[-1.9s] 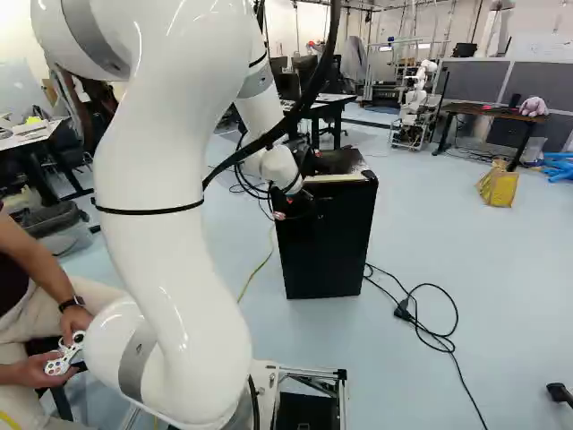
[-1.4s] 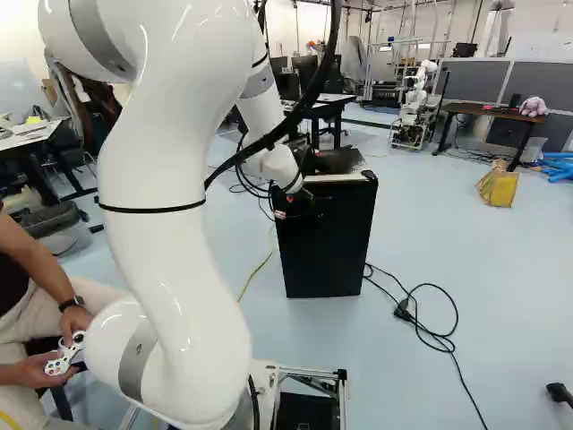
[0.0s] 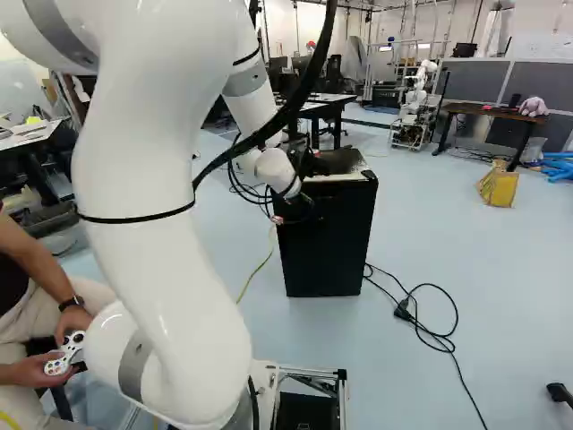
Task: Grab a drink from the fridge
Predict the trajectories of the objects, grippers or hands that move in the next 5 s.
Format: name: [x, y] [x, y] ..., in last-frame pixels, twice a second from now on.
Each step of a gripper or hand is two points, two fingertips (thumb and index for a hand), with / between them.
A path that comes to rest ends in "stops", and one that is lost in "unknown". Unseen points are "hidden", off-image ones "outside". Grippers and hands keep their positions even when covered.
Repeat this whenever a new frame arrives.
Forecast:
robot gripper: [304, 161]/[327, 168] [300, 169]/[324, 176] [297, 177]/[320, 184] [298, 174]/[321, 181] [300, 170]/[324, 176] [301, 167]/[328, 172] [302, 165]/[331, 169] [302, 163]/[334, 167] [303, 162]/[335, 164] [303, 161]/[333, 162] [306, 163]/[326, 163]
human hand on the left: [63, 354]/[77, 368] [63, 354]/[77, 368] [63, 354]/[77, 368] [61, 355]/[77, 368] [59, 356]/[77, 368] [59, 355]/[77, 368] [59, 355]/[77, 369] [58, 355]/[76, 369] [56, 358]/[76, 369] [53, 363]/[75, 369] [53, 363]/[75, 368]
human hand on the right: [60, 343]/[88, 333] [62, 344]/[88, 334] [64, 344]/[88, 334] [66, 345]/[88, 334] [68, 346]/[88, 334] [70, 344]/[88, 334] [74, 341]/[89, 334] [77, 338]/[90, 333] [73, 339]/[90, 334] [64, 344]/[89, 334] [64, 344]/[89, 334]

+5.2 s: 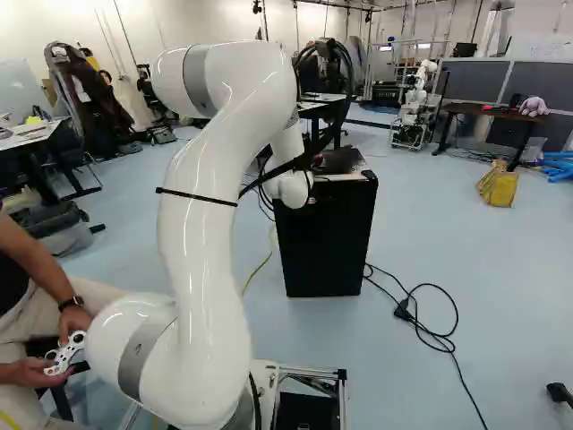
red soda can: [313, 162] [314, 156] [314, 150] [313, 149] [310, 149] [300, 153] [287, 163] [276, 178] [268, 192] [264, 203] [263, 207]
robot gripper: [307, 163]/[323, 164] [307, 158]/[323, 159] [307, 153]/[323, 154] [306, 152]/[322, 153] [302, 152]/[318, 154] [292, 156]/[309, 159] [279, 165]/[298, 168] [268, 178]/[287, 181] [259, 191]/[280, 193] [255, 202]/[276, 203] [254, 205]/[276, 206]
human hand on the left: [53, 363]/[75, 368] [55, 365]/[76, 368] [57, 368]/[76, 368] [61, 369]/[75, 370] [58, 367]/[71, 371] [48, 358]/[60, 363] [29, 352]/[44, 357] [17, 348]/[34, 354] outside outside outside
human hand on the right: [64, 344]/[89, 334] [64, 344]/[89, 335] [64, 345]/[89, 335] [73, 348]/[90, 337] [74, 349]/[89, 337] [62, 341]/[80, 334] [47, 334]/[63, 332] outside outside outside outside

